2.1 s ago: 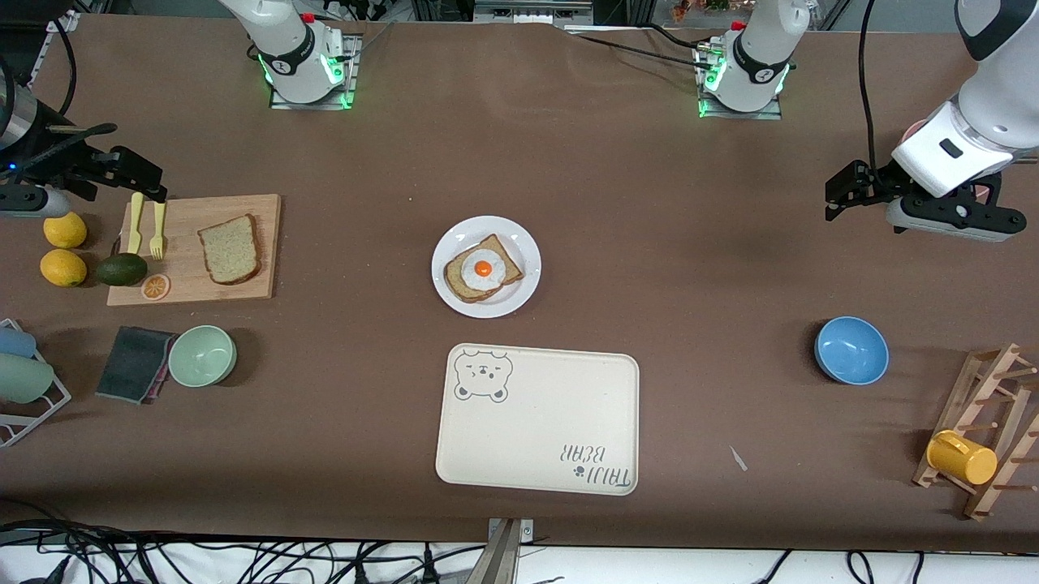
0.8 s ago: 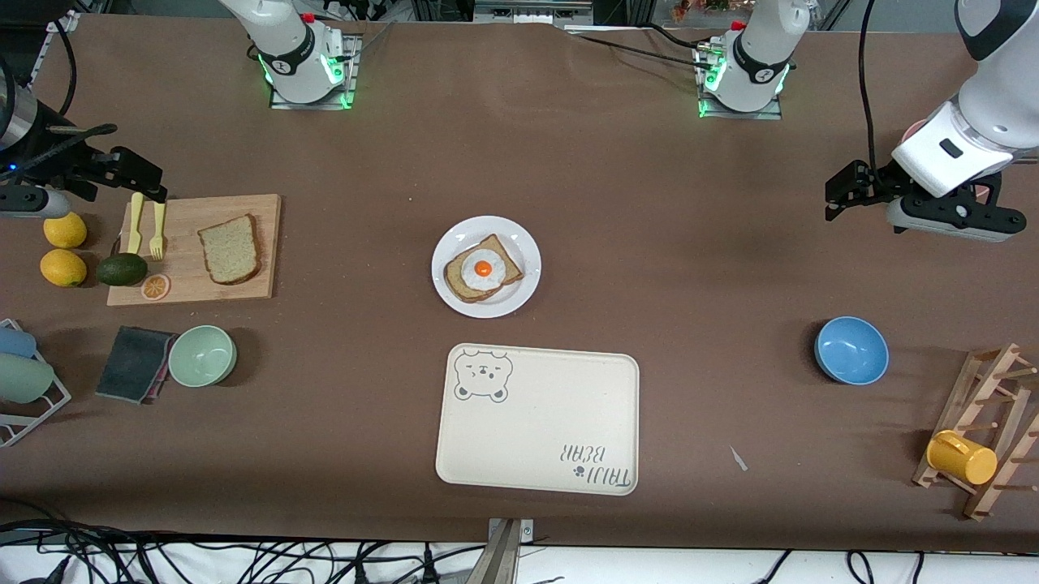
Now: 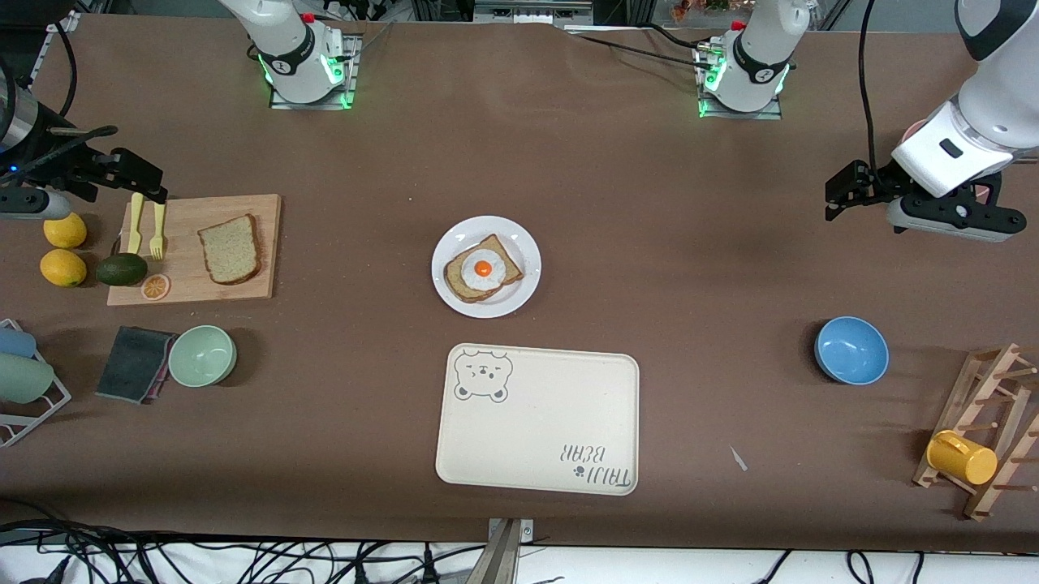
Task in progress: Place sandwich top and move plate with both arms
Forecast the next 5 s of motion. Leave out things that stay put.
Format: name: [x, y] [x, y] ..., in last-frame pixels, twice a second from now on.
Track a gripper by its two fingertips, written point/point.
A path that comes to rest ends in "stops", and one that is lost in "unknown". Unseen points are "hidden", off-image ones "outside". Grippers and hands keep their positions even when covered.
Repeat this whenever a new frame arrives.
plain bread slice: [231, 250] [231, 250] [231, 250] [231, 250] [231, 250] [231, 250] [231, 250] [231, 250] hidden hidden [331, 243]
robot's left gripper: [829, 214]/[892, 226] [829, 214]/[892, 226] [829, 214]/[892, 226] [829, 214]/[891, 226] [808, 215]/[868, 229] stops
robot's right gripper: [98, 196]/[162, 198] [98, 196]/[162, 199] [118, 209]/[179, 211] [168, 249]/[224, 248] [207, 253]/[257, 251] [225, 238]/[269, 236] [238, 240]/[271, 237] [243, 243]/[263, 241] [248, 244]/[251, 244] [247, 239]/[250, 239] [343, 220]/[345, 220]

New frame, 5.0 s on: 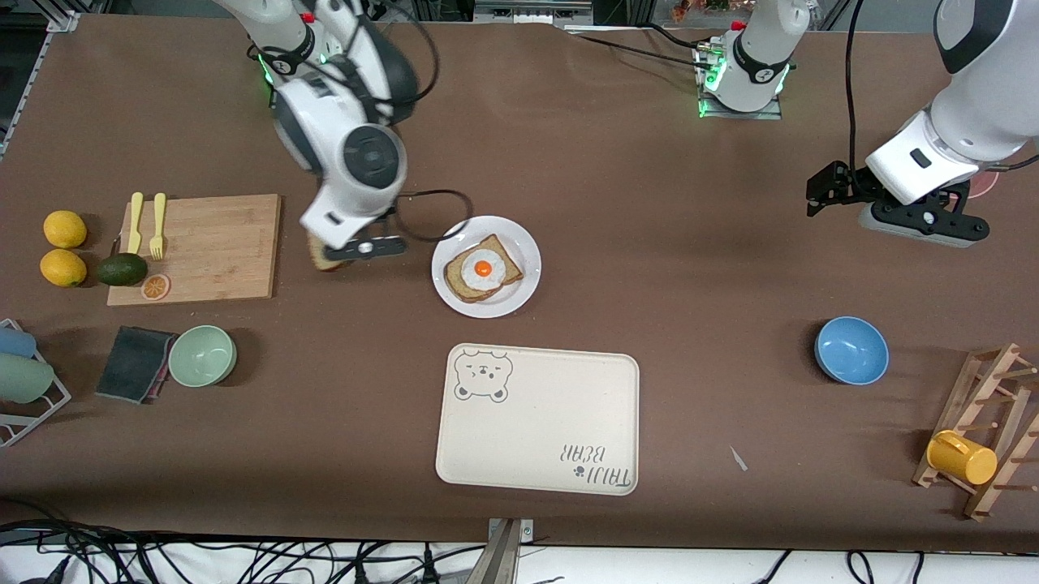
plain bread slice: [331, 243] [433, 237] [471, 259] [481, 262] stops
robot's left gripper: [811, 210]/[872, 223] [812, 209]/[872, 222] [812, 208]/[873, 221] [813, 208]/[873, 221] [812, 207]/[872, 220] [776, 208]/[827, 226] [701, 241]/[735, 256] [619, 260]/[643, 276] [547, 264]/[564, 277] [541, 273]/[548, 278] [533, 267]/[541, 272]
robot's right gripper: [345, 219]/[348, 219] [466, 218]/[469, 218] [489, 241]/[491, 240] [485, 246]/[502, 243] [482, 253]/[526, 245] [418, 269]/[467, 264] [330, 279]/[384, 275] [236, 239]/[297, 244] [148, 198]/[211, 203] [102, 192]/[167, 195] [99, 190]/[163, 192]

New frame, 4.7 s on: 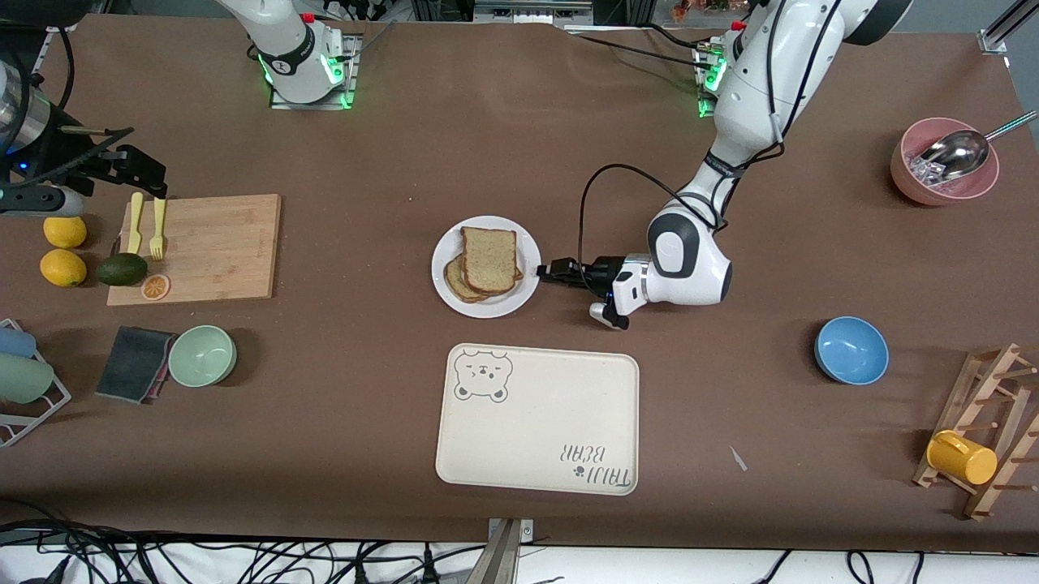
plain bread slice: [489, 260] [488, 260] [487, 260] [492, 267] [502, 293] [520, 346] [537, 398] [542, 425] [531, 416] stops
white round plate: [485, 266] [485, 266] [484, 266] [489, 274] [501, 301] [519, 355] [537, 409] [542, 436] [531, 426] stops
bread slice with fried egg: [482, 269] [481, 269] [481, 269] [486, 277] [498, 304] [515, 359] [533, 414] [539, 442] [528, 433] stops
robot's left gripper: [536, 270]/[544, 275] [530, 264]/[538, 269] [522, 260]/[526, 263] [523, 261]/[524, 262] [537, 283]/[538, 283] [547, 329]/[548, 330] [579, 392]/[580, 392] [572, 404]/[573, 403] [558, 395]/[561, 393] [564, 398]/[581, 395] [595, 376]/[627, 386]

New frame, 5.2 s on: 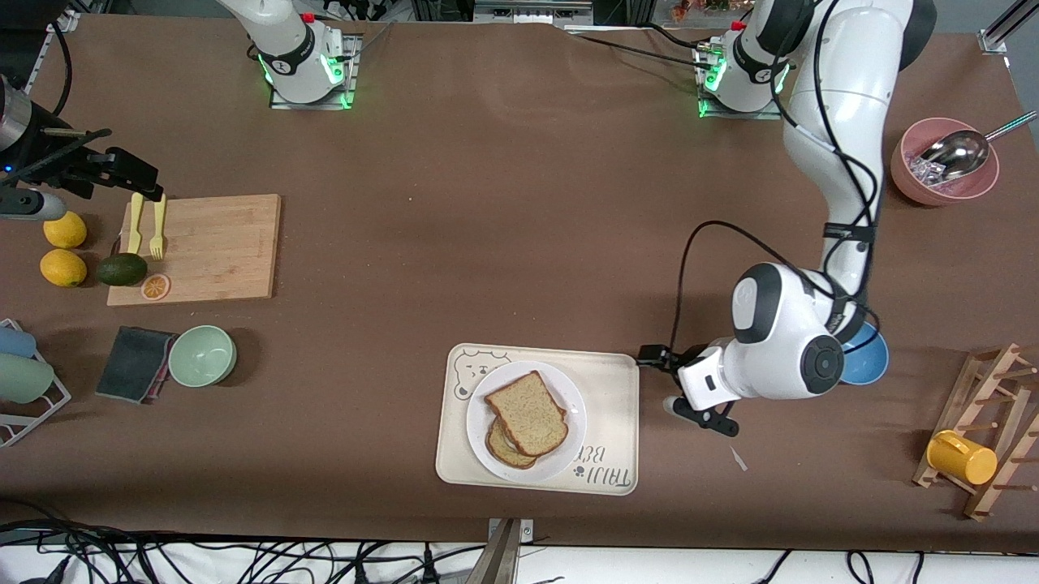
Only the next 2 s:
robot's left gripper: [635, 361]/[673, 378] [699, 328]/[745, 349] [803, 271]/[863, 290] [801, 230]/[865, 249] [835, 220]/[901, 231]

